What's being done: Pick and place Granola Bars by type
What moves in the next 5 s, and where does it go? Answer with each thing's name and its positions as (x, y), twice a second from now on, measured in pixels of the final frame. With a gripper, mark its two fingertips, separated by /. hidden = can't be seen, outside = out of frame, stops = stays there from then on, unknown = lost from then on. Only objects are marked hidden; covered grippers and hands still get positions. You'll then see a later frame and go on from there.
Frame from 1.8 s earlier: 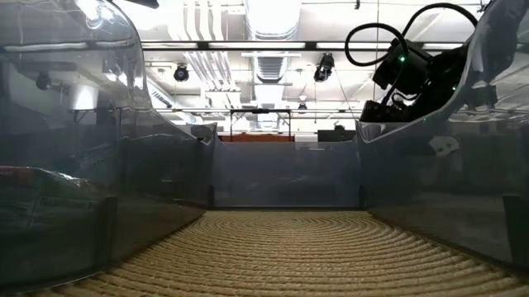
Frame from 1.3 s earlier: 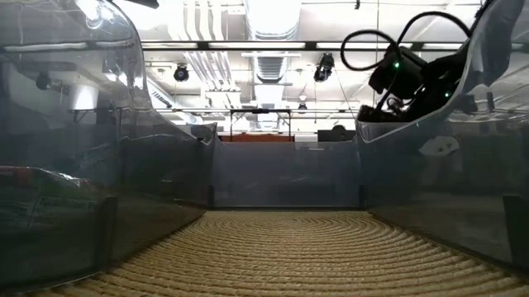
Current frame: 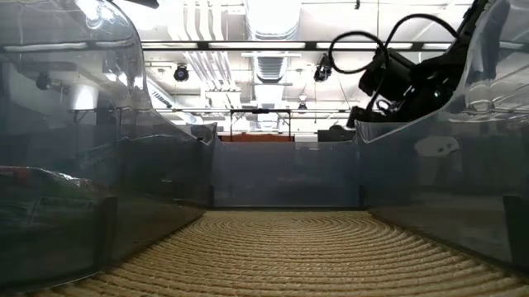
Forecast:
blue and red granola bar: hidden hidden (307, 110) (290, 52) (271, 16) (244, 3) (241, 2) (238, 2) (234, 1) (229, 1) (223, 1)
robot's left gripper: (160, 8)/(160, 8) (160, 8)/(160, 8) (159, 9)/(159, 9) (152, 9)/(152, 9) (146, 3)/(146, 3) (145, 3)/(145, 3) outside stops
robot's right gripper: (347, 193)/(347, 192) (339, 163)/(339, 163) (322, 115)/(323, 116) (300, 49)/(299, 52) (296, 20)/(294, 25) (253, 3)/(252, 10) outside outside outside outside outside

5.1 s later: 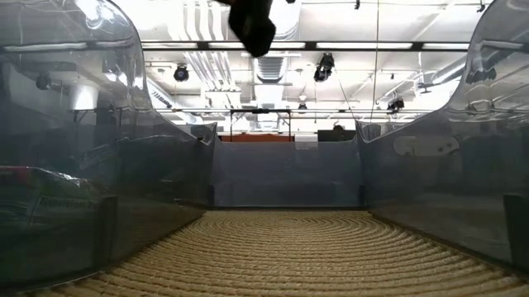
blue and red granola bar: (222, 1) (131, 12) (100, 28) (107, 44) (105, 50) (101, 86) (92, 145) (87, 159) stops
robot's left gripper: (138, 2)/(138, 2) (138, 1)/(138, 1) outside outside outside outside outside outside outside outside outside
robot's right gripper: outside (112, 9)/(116, 25) (145, 28)/(148, 44) (152, 46)/(156, 59) (151, 53)/(155, 66) (149, 56)/(153, 69) (140, 40)/(155, 77) outside/(165, 28) outside (312, 14)/(312, 14) (338, 16)/(338, 16)

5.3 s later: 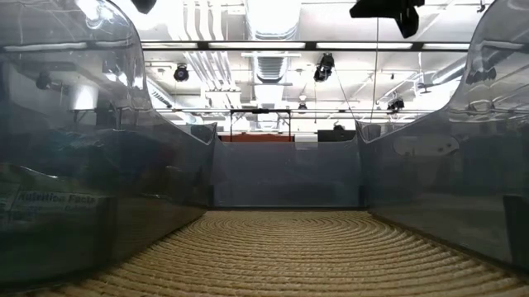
robot's left gripper: outside outside (202, 19)/(202, 19) (194, 13)/(194, 13) (204, 14)/(204, 14) (225, 43)/(225, 43) (253, 67)/(253, 67) (271, 86)/(270, 83) (275, 108)/(277, 96) (279, 135)/(283, 127) (287, 160)/(292, 151)
robot's right gripper: (349, 15)/(349, 15) (347, 16)/(347, 16) (343, 29)/(343, 30) (327, 21)/(332, 31) (319, 7)/(321, 15) (329, 6)/(329, 6) (333, 13)/(333, 13) (334, 13)/(334, 13) stops

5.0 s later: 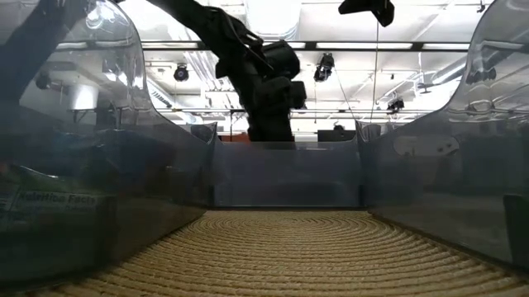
robot's left gripper: (287, 160)/(292, 151) (291, 173)/(297, 166) (297, 171)/(303, 164) (298, 180)/(304, 171) (294, 186)/(302, 179) (293, 186)/(301, 181) (291, 195)/(298, 190) (291, 195)/(294, 193) (289, 193)/(292, 190) (295, 171)/(297, 169) (276, 105)/(276, 100)

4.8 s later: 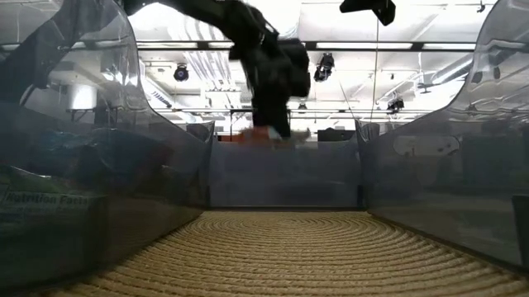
blue and red granola bar: (273, 138) (256, 52) hidden hidden hidden hidden (93, 41) (90, 40) (79, 82) (70, 153) (70, 153)
robot's left gripper: (283, 138)/(284, 135) (264, 54)/(263, 48) outside outside outside (114, 6)/outside (100, 55)/(78, 36) (78, 60)/(53, 38) (83, 68)/(28, 18) (82, 70)/(9, 2) (82, 26)/(59, 2)
robot's right gripper: (340, 10)/(340, 10) outside outside outside outside outside outside stops

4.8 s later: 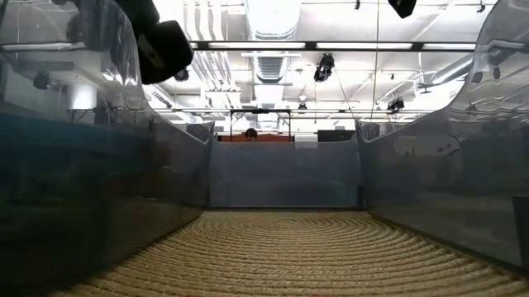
robot's left gripper: (72, 33)/outside (128, 13)/(120, 4) (170, 10)/(170, 10) outside outside (226, 6)/(226, 6) (226, 6)/(226, 6) (224, 9)/(224, 9) (223, 11)/(223, 11) (220, 22)/(220, 22) (220, 23)/(220, 23)
robot's right gripper: outside outside outside outside outside outside (353, 5)/(353, 5) (337, 31)/(341, 37) (324, 67)/(327, 75) (317, 109)/(316, 114) (314, 137)/(311, 141)

